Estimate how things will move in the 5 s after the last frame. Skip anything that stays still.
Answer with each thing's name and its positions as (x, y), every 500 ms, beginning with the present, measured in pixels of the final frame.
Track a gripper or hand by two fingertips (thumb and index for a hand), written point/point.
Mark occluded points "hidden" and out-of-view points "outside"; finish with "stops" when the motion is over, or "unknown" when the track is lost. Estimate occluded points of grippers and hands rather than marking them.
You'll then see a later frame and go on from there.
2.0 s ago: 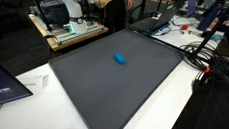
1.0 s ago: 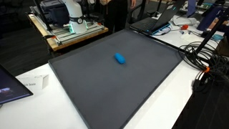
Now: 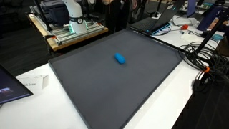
gripper: (122, 9)/(134, 14) (127, 16)/(139, 23) (132, 22)/(143, 29) (132, 24)/(143, 31) (129, 31)/(140, 39) (130, 38)/(140, 47) (130, 42)/(140, 50) (130, 38)/(140, 47) (129, 37)/(141, 44) (127, 33)/(140, 37) (119, 31)/(134, 31)

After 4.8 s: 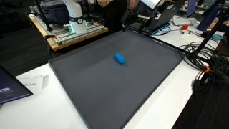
gripper: (123, 31)/(137, 33) (114, 33)/(129, 31) (109, 38)/(122, 31) (106, 44)/(117, 34) (104, 48)/(113, 36) (103, 51)/(111, 39) (102, 52)/(110, 41) (105, 47)/(112, 38) (108, 44)/(115, 37) (111, 42)/(118, 36) (112, 41)/(120, 36)

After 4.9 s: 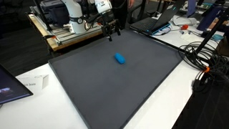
gripper: (112, 41)/(119, 36) (111, 44)/(120, 40) (110, 46)/(119, 42) (109, 47)/(118, 43) (110, 46)/(119, 42) (113, 45)/(122, 41) (113, 42)/(124, 39) (112, 44)/(123, 41) (112, 49)/(123, 44) (114, 54)/(124, 49) (114, 57)/(124, 53)

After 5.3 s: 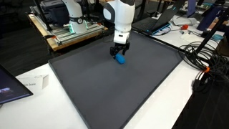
blue clay lump: (120, 58) (120, 59) (121, 59) (122, 58) (124, 55) (127, 45) (129, 33) (129, 20) hidden hidden hidden
gripper: (114, 59)/(123, 55) (115, 59)/(122, 56) (117, 59)/(122, 57) (119, 59)/(121, 58) (122, 55)/(124, 54) (125, 45)/(127, 44) (127, 34)/(128, 33) (128, 20)/(129, 19) outside outside outside

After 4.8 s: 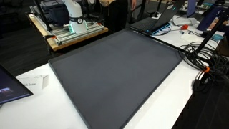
gripper: outside outside outside outside outside outside outside outside outside (94, 13)/(114, 14) (96, 31)/(113, 30)

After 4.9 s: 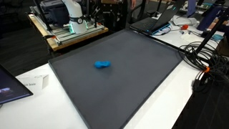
human hand on the left: outside outside outside outside outside outside (119, 3)/(116, 6) (117, 5)/(114, 10) (116, 8)/(112, 12) (114, 9)/(111, 13) (112, 8)/(110, 14)
gripper: (96, 27)/(114, 27) (97, 38)/(114, 36) (98, 41)/(114, 39) (96, 46)/(111, 45) (96, 53)/(110, 49) (93, 55)/(107, 48) (88, 57)/(101, 47) (84, 63)/(96, 51) (86, 66)/(96, 53) (88, 66)/(96, 53) (88, 69)/(95, 55)

